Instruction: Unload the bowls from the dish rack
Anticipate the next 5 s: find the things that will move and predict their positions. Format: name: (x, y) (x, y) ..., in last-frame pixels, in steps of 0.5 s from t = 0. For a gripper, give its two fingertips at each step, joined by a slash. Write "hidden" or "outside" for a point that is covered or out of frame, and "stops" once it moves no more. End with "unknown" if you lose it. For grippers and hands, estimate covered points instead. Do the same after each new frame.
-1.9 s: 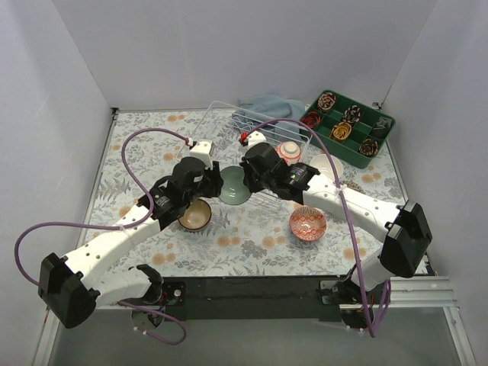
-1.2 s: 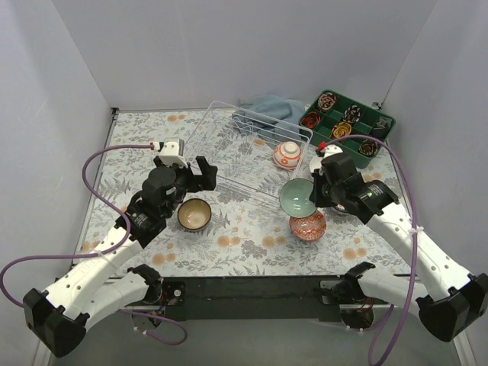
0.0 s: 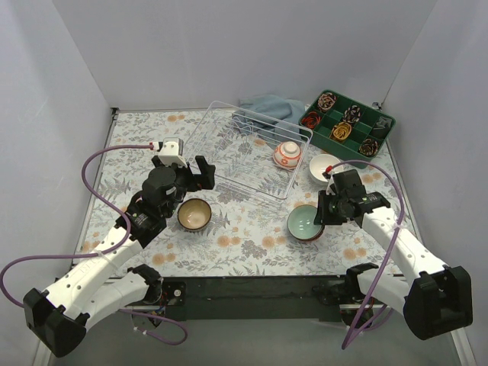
robot's left gripper: (185, 165)/(214, 165) (184, 165)/(213, 165) (184, 165)/(212, 165) (184, 165)/(212, 165) (184, 165)/(212, 165) (183, 165)/(212, 165) (180, 164)/(209, 163) (175, 164)/(204, 162) (172, 163)/(202, 160) stops
robot's right gripper: (314, 222)/(319, 222) (316, 220)/(325, 220) (323, 221)/(324, 221) (321, 221)/(321, 221) (312, 217)/(327, 216) (305, 178)/(327, 174) (276, 157)/(299, 147) (269, 154)/(289, 142) (275, 159)/(292, 147) (277, 158)/(287, 148) (270, 158)/(282, 147)

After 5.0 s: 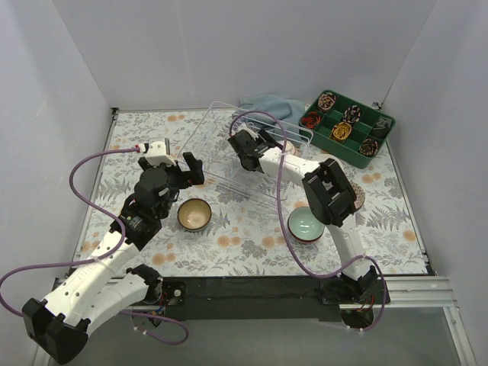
orange and white floral bowl: (287, 155) hidden (256, 165) (246, 177) (239, 181) (241, 184) (245, 189) (237, 190) (230, 185) stops
robot's left gripper: (171, 163)/(200, 160) (176, 163)/(205, 162) (186, 164)/(214, 166) (201, 167)/(226, 174) (213, 171)/(232, 179) (227, 179)/(233, 182) (231, 183)/(233, 183) (221, 185)/(222, 186) (214, 181)/(216, 181) (210, 183)/(212, 183) (207, 180)/(211, 181)
robot's right gripper: (270, 158)/(282, 147) (255, 150)/(273, 142) (247, 166)/(264, 160) (245, 175)/(257, 170) (243, 179)/(251, 174) (247, 182)/(253, 176) (254, 188)/(258, 181) (259, 191)/(268, 186) (243, 179)/(261, 171) (232, 183)/(248, 176) (241, 176)/(241, 176)

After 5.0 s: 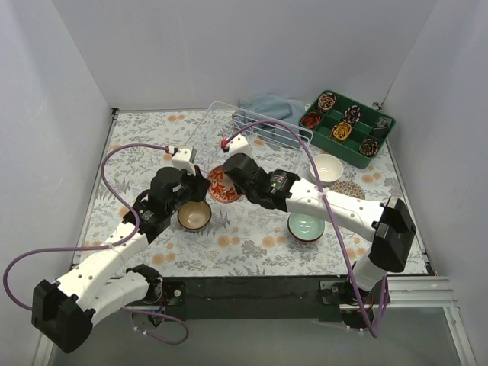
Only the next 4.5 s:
orange and white floral bowl: (225, 185) (261, 189) (293, 208) (307, 221) stops
robot's left gripper: (208, 181)/(210, 181) (193, 165)/(219, 172) (187, 163)/(214, 169) (186, 163)/(213, 169) (186, 164)/(213, 169) (184, 164)/(212, 167) (164, 158)/(192, 151) (118, 179)/(146, 174) (124, 192)/(150, 186) (127, 192)/(152, 185)
robot's right gripper: (241, 176)/(241, 176) (271, 184)/(271, 184) (316, 206)/(316, 206) (321, 221)/(321, 221) (313, 220)/(323, 219) (313, 212)/(337, 211) (327, 177)/(355, 179) (369, 182)/(402, 187) (363, 193)/(395, 197) (357, 193)/(388, 198)

